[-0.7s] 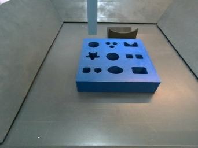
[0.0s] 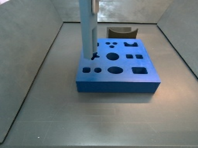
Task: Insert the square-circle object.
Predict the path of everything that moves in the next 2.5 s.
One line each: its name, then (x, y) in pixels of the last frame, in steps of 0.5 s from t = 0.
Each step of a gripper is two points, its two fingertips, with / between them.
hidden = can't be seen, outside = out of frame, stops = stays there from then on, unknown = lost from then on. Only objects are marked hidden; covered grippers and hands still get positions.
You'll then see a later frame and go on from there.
light blue square-circle peg: (89, 25) (86, 30) (86, 35) (87, 43) (91, 47) (91, 51)
gripper: (97, 12)/(82, 9) (93, 20)/(82, 15) (89, 24)/(83, 18) (87, 35)/(87, 27) (90, 39)/(90, 31) (90, 43)/(91, 36)

